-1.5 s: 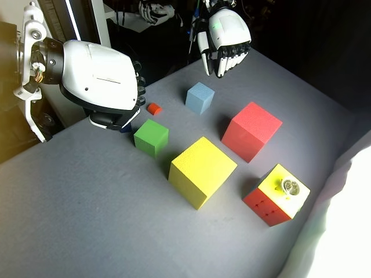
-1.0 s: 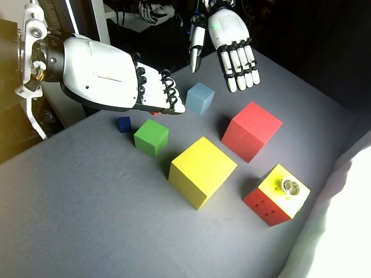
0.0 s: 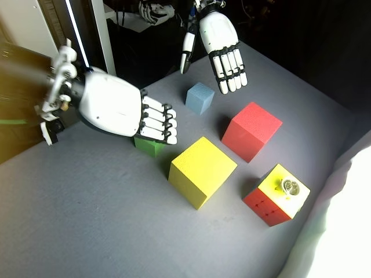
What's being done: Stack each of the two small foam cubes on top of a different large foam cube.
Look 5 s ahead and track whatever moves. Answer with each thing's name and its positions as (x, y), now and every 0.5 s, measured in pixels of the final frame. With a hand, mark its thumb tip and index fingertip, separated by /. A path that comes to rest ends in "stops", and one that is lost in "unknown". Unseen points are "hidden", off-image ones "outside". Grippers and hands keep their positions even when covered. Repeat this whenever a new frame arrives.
small green foam cube: (151, 138) (151, 138) (151, 138) (151, 138) (151, 138) (151, 137) (149, 134) (148, 131) (149, 125) (162, 114) (179, 117)
small light blue foam cube: (200, 98) (200, 98) (200, 98) (200, 98) (200, 98) (200, 98) (201, 96) (202, 94) (204, 91) (212, 82) (223, 81)
left robot hand: (125, 107)/(173, 115) (131, 115)/(178, 122) (137, 124)/(183, 129) (140, 126)/(182, 131) (142, 129)/(184, 134) (142, 128)/(183, 134) (141, 125)/(177, 129) (140, 122)/(171, 125) (141, 116)/(169, 117) (153, 105)/(184, 103) (167, 107)/(203, 105)
right robot hand: (183, 72)/(224, 93) (183, 75)/(218, 98) (184, 78)/(212, 103) (185, 84)/(214, 108) (183, 89)/(214, 113) (185, 92)/(217, 114) (188, 89)/(215, 111) (190, 87)/(213, 108) (194, 83)/(214, 104) (200, 73)/(222, 98) (210, 71)/(234, 97)

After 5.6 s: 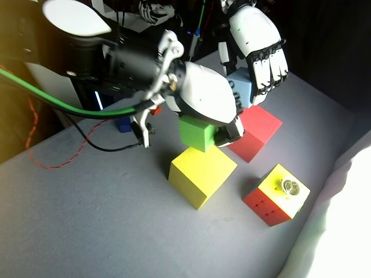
small green foam cube: (199, 130) (207, 141) (209, 141) (211, 148) stops
small light blue foam cube: (242, 87) (239, 95) (247, 99) (252, 104) (258, 108) (259, 109) (259, 109) stops
left robot hand: (185, 117)/(225, 116) (194, 127)/(235, 127) (196, 127)/(238, 127) (198, 134)/(239, 134) (198, 136)/(238, 135) (197, 138)/(237, 137) (197, 139)/(235, 139) (197, 136)/(246, 141) (198, 131)/(257, 146) (202, 123)/(263, 146) (208, 114)/(267, 142)
right robot hand: (229, 77)/(255, 104) (223, 84)/(247, 110) (232, 86)/(255, 115) (240, 92)/(261, 122) (247, 97)/(268, 126) (249, 98)/(269, 127) (249, 99)/(269, 127) (246, 102)/(276, 130) (236, 107)/(280, 133) (225, 106)/(277, 135) (216, 103)/(271, 136)

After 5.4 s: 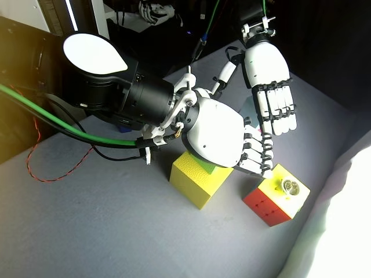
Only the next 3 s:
left robot hand: (213, 106)/(270, 140) (211, 108)/(270, 143) (220, 111)/(280, 169) (223, 100)/(291, 162) (205, 78)/(311, 134) (164, 122)/(247, 141) (162, 129)/(225, 136)
right robot hand: (209, 101)/(267, 136) (209, 100)/(269, 132) (206, 97)/(260, 129) (201, 89)/(250, 120) (189, 71)/(225, 105) (182, 67)/(205, 97) (177, 65)/(197, 96)

